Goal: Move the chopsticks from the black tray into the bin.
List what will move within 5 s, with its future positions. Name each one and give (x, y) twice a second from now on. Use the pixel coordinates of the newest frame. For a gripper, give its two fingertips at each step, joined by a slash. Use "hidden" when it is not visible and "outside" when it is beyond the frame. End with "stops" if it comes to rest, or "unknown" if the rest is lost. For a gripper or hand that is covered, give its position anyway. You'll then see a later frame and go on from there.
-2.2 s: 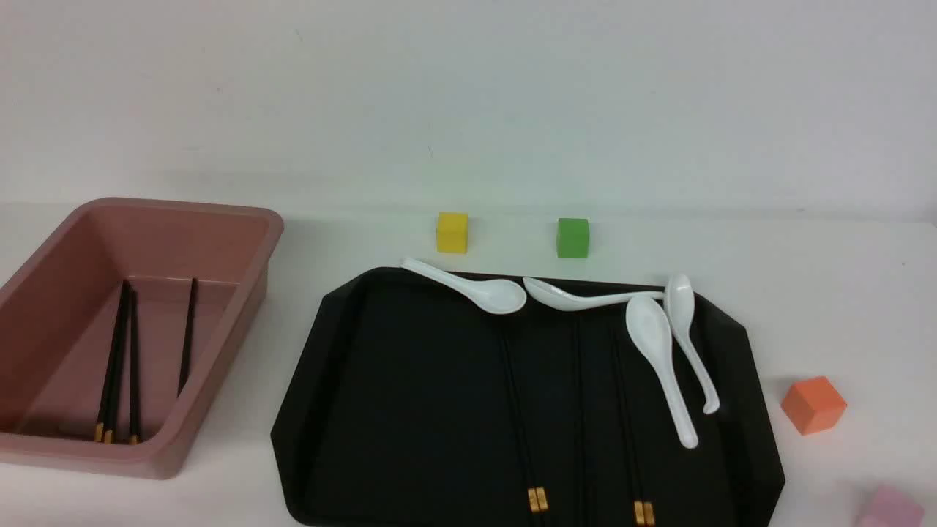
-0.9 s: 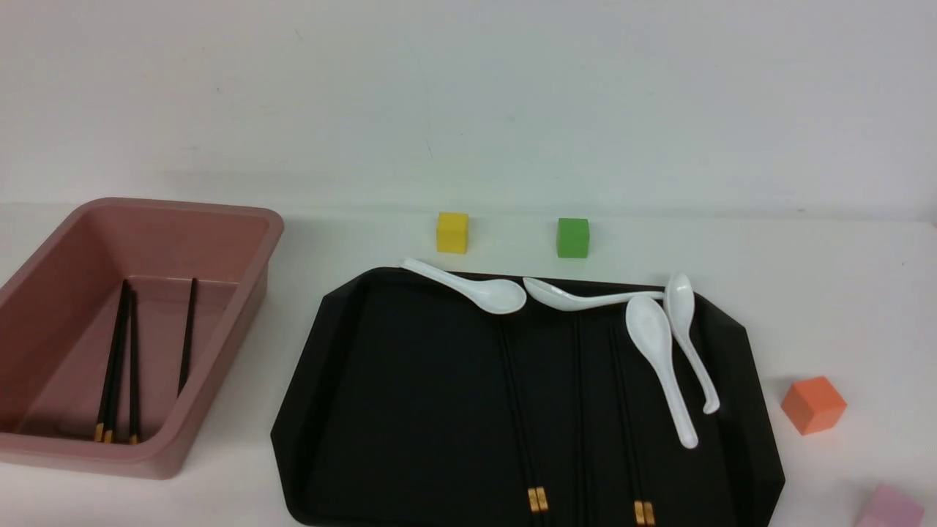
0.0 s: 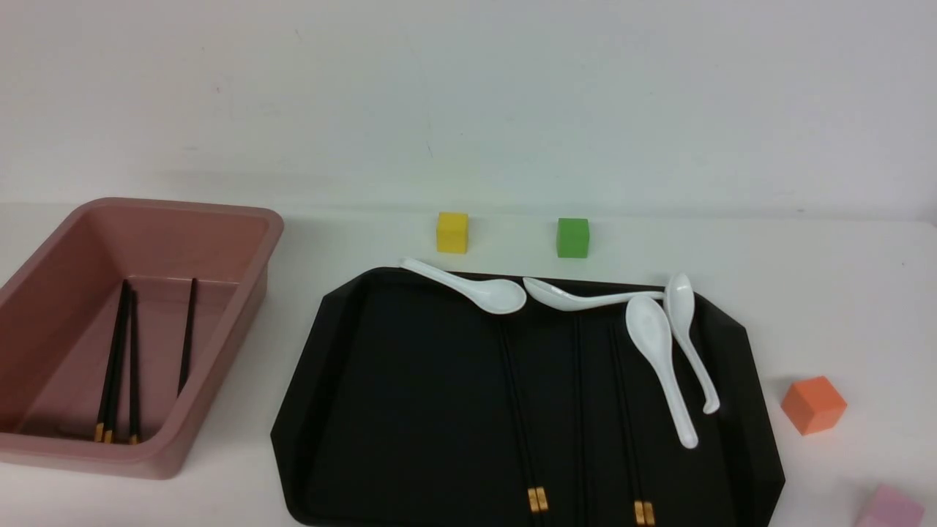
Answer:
black chopstick with gold band: (518, 420) (518, 420) (518, 420) (518, 420) (518, 420) (518, 420) (518, 420) (516, 420) (504, 419) (464, 400) (318, 366)
black chopstick with gold band: (526, 420) (526, 420) (526, 420) (526, 420) (526, 420) (526, 420) (526, 420) (523, 420) (511, 419) (472, 400) (326, 366)
robot's left gripper: outside outside/(52, 517) (135, 445)/(135, 445) (314, 455)/(314, 455) (463, 427)/(471, 425) (499, 433)/(540, 424) (509, 459)/(547, 446) (505, 451)/(539, 440) (500, 452)/(515, 449) (497, 402)/(513, 400) (280, 251)/(298, 250)

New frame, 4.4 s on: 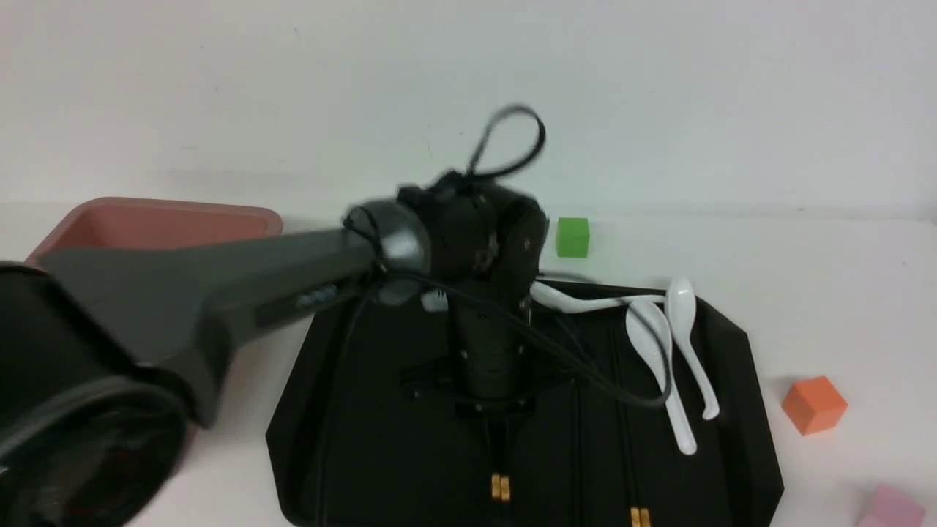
black chopstick with gold band: (493, 407) (348, 373) (202, 339) (121, 336) (140, 361) (148, 366) stops
black chopstick with gold band: (501, 407) (355, 373) (210, 339) (130, 336) (160, 358) (176, 362) stops
robot's left gripper: (493, 433)/(507, 431) (345, 250)/(363, 250) (102, 333)/(120, 329) (113, 346)/(130, 343) (85, 319)/(115, 312) outside (63, 501)/(63, 501) (64, 462)/(64, 462) (62, 462)/(62, 462) (5, 482)/(5, 482) outside

